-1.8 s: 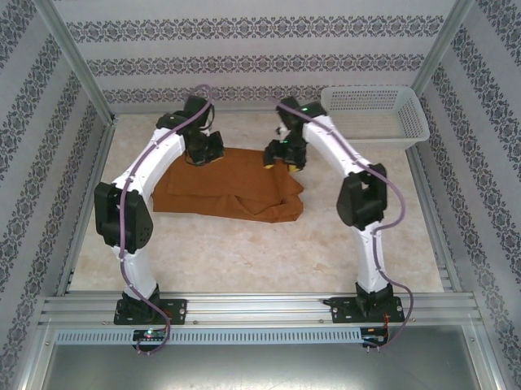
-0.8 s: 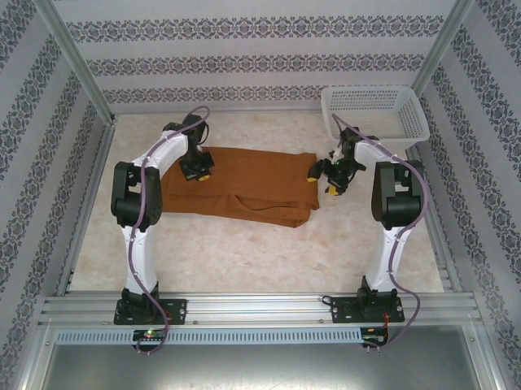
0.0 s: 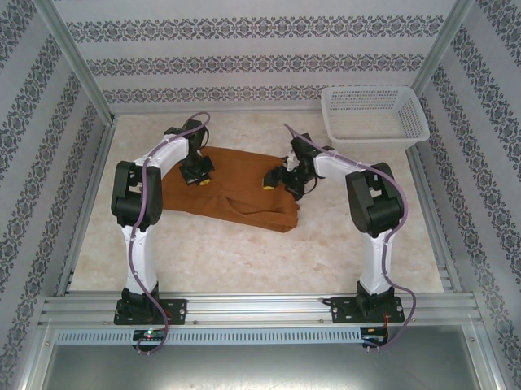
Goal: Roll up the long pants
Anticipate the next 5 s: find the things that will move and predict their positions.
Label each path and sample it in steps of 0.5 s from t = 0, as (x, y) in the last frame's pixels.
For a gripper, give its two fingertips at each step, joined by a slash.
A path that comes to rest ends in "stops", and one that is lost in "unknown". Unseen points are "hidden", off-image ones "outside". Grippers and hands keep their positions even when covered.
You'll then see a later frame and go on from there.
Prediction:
brown long pants: (232, 188) (230, 189) (280, 181) (276, 186) (268, 186) stops
robot's left gripper: (205, 183)/(205, 183) (206, 181)/(206, 181) (207, 178)/(207, 178) (208, 178)/(208, 178) (212, 180)/(212, 180) (218, 180)/(218, 180) (218, 180)/(218, 180) (219, 177)/(219, 177) (223, 170)/(223, 170) (223, 168)/(223, 168) (223, 165)/(223, 165)
robot's right gripper: (265, 188)/(281, 197) (276, 199)/(278, 200) (334, 175)/(337, 175) (325, 184)/(327, 183) (310, 185)/(312, 184) (284, 198)/(301, 196) (282, 178)/(292, 179) (301, 189)/(302, 190) (290, 189)/(310, 193) (316, 183)/(333, 191) (309, 188)/(325, 198)

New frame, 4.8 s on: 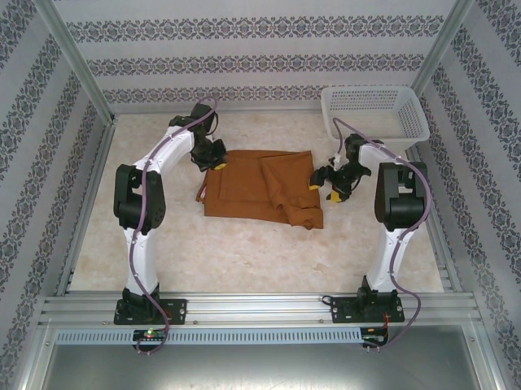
brown long pants: (262, 187) (271, 184) (279, 182) (288, 180) (274, 181) (268, 181) (271, 179) (275, 177) (275, 176) (271, 175) (267, 174)
robot's left gripper: (222, 166)/(223, 166) (223, 165)/(223, 165) (222, 165)/(222, 165) (222, 168)/(222, 168) (221, 172)/(221, 172) (229, 175)/(229, 175) (233, 172)/(233, 172) (232, 172)/(232, 172) (232, 172)/(232, 172) (233, 172)/(233, 172) (233, 167)/(233, 167)
robot's right gripper: (310, 189)/(326, 199) (297, 188)/(308, 194) (312, 181)/(313, 182) (325, 168)/(326, 168) (303, 175)/(304, 175) (304, 173)/(305, 172) (334, 151)/(335, 151) (301, 161)/(302, 161) (275, 177)/(276, 177) (245, 181)/(263, 183) (272, 146)/(291, 151)

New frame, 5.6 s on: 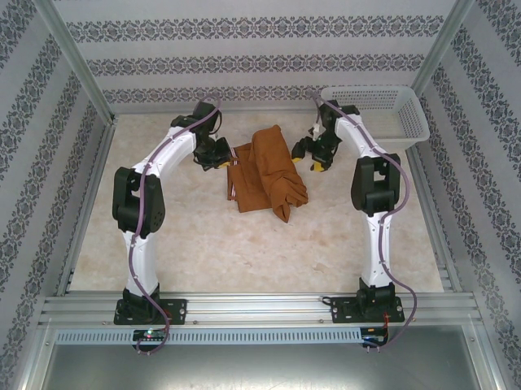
brown long pants: (267, 174) (263, 175) (261, 175) (258, 175) (258, 176) (260, 176) (269, 175) (270, 177) (261, 182) (256, 182) (255, 182)
robot's left gripper: (226, 164)/(226, 164) (225, 160)/(225, 160) (225, 160)/(225, 160) (220, 166)/(237, 155) (228, 178)/(228, 178) (230, 183)/(230, 183) (256, 181)/(256, 181) (256, 182)/(256, 182) (233, 182)/(242, 177) (242, 157)/(244, 155) (243, 173)/(243, 173)
robot's right gripper: (295, 162)/(312, 169) (281, 167)/(295, 175) (272, 161)/(288, 172) (270, 161)/(285, 171) (266, 167)/(282, 176) (274, 173)/(275, 173) (296, 160)/(297, 160) (275, 173)/(276, 173) (265, 176)/(267, 176) (261, 178)/(262, 178) (261, 178)/(262, 178)

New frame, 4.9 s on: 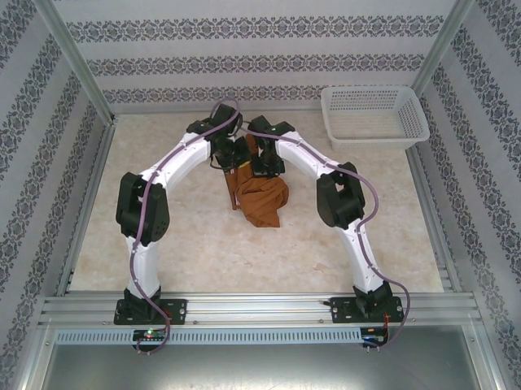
brown long pants: (256, 182) (255, 183) (257, 183) (257, 183) (255, 182) (255, 181) (248, 180) (234, 185) (223, 196) (248, 187) (285, 172)
robot's left gripper: (247, 163)/(247, 163) (240, 185)/(240, 185) (243, 191)/(243, 191) (244, 191)/(244, 191) (243, 191)/(243, 191) (242, 190)/(242, 190) (219, 183)/(241, 173) (174, 174)/(202, 157) (173, 183)/(199, 166) (163, 182)/(187, 163) (165, 182)/(189, 162)
robot's right gripper: (262, 179)/(263, 179) (259, 178)/(261, 178) (248, 174)/(272, 180) (266, 172)/(292, 174) (265, 168)/(289, 171) (255, 165)/(278, 170) (244, 162)/(267, 168) (229, 175)/(253, 178) (218, 198)/(243, 190) (236, 194)/(238, 194) (292, 170)/(295, 168)

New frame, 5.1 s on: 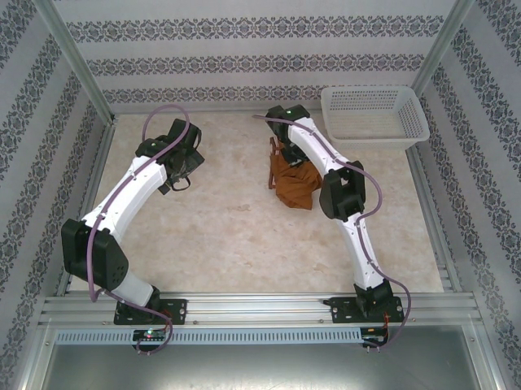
brown long pants: (295, 167) (309, 136) (322, 104) (373, 85) (378, 89) (379, 99) (381, 100) (386, 83) (384, 99) (377, 116) (373, 121)
robot's left gripper: (167, 182)/(190, 162) (169, 182)/(192, 162) (165, 179)/(188, 159) (169, 161)/(193, 141) (172, 159)/(195, 140) (172, 157)/(195, 138) (172, 157)/(195, 139) (170, 156)/(194, 139) (171, 156)/(195, 139) (177, 162)/(201, 144) (177, 153)/(203, 138)
robot's right gripper: (306, 163)/(309, 162) (320, 142)/(322, 139) (327, 104)/(329, 101) (375, 85)/(378, 83) (385, 93)/(388, 92) (383, 114)/(387, 116) (382, 101)/(384, 104) (388, 79)/(389, 83) (382, 100)/(383, 103) (373, 108)/(380, 124) (378, 94)/(396, 117)

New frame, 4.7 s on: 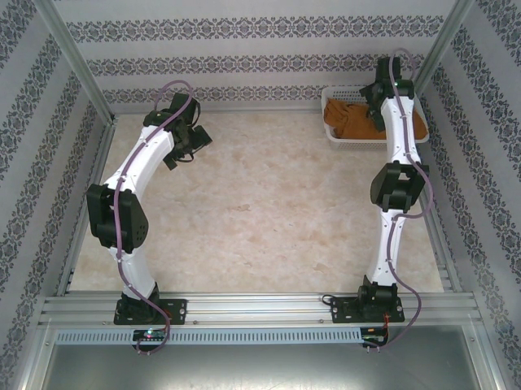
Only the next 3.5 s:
robot's left gripper: (177, 161)/(201, 145) (170, 145)/(198, 133) (145, 171)/(176, 170) (153, 185)/(181, 185) (163, 182)/(189, 185) stops
robot's right gripper: (372, 98)/(383, 123) (373, 97)/(397, 113) (351, 170)/(381, 176) (348, 175)/(377, 179) (342, 177)/(370, 180) stops

